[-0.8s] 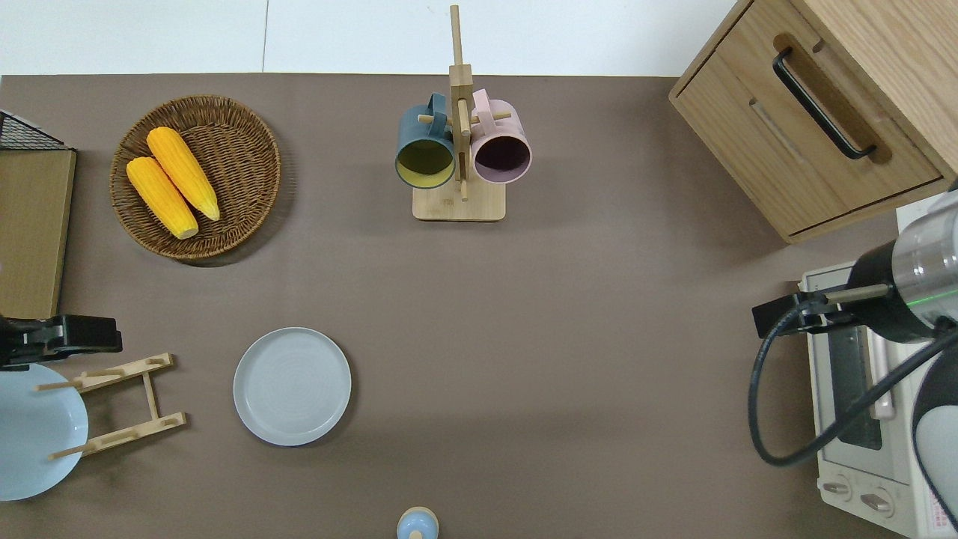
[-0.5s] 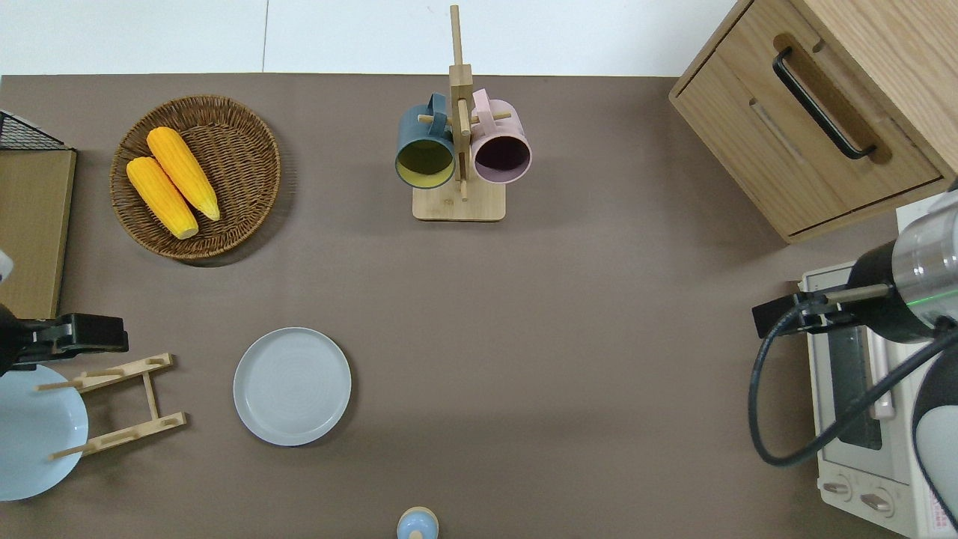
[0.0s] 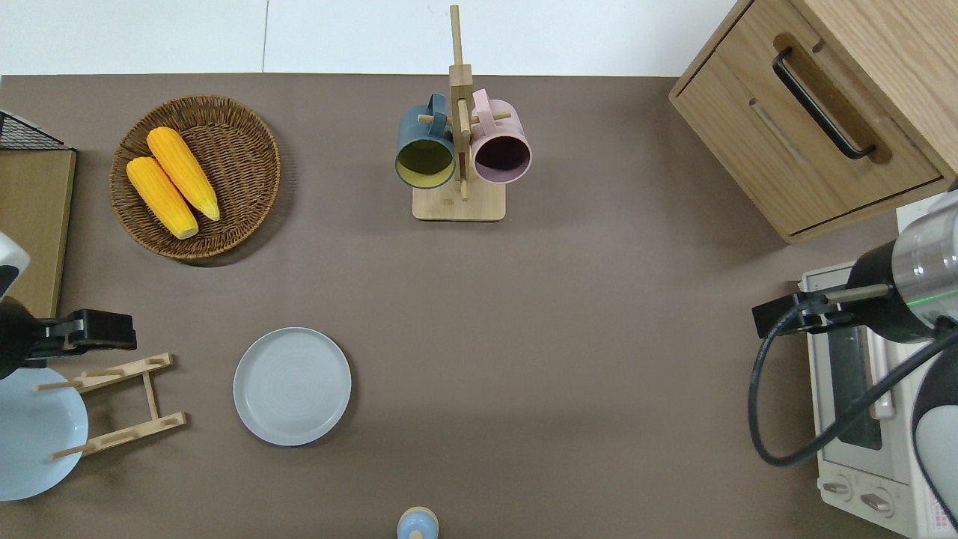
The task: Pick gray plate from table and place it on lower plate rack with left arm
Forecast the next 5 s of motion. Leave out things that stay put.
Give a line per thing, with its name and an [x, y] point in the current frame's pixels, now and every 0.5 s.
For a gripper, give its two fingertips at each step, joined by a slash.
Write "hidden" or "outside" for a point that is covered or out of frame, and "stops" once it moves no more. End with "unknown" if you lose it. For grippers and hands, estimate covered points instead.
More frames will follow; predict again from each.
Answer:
gray plate: [292, 386] [292, 386] [292, 386] [292, 386] [293, 383] [293, 378] [249, 361] [174, 372] [99, 396] [80, 408] [90, 410]
robot's left gripper: [130, 342]/[45, 360] [176, 345]/[101, 360] [228, 364]/[166, 377] [253, 373]/[196, 386] [263, 381]/[210, 393] [247, 388]/[235, 391] [213, 363]/[212, 364] [106, 388]/[104, 389] [6, 407]/[3, 408] [20, 416]/[18, 416] [46, 414]/[32, 417]

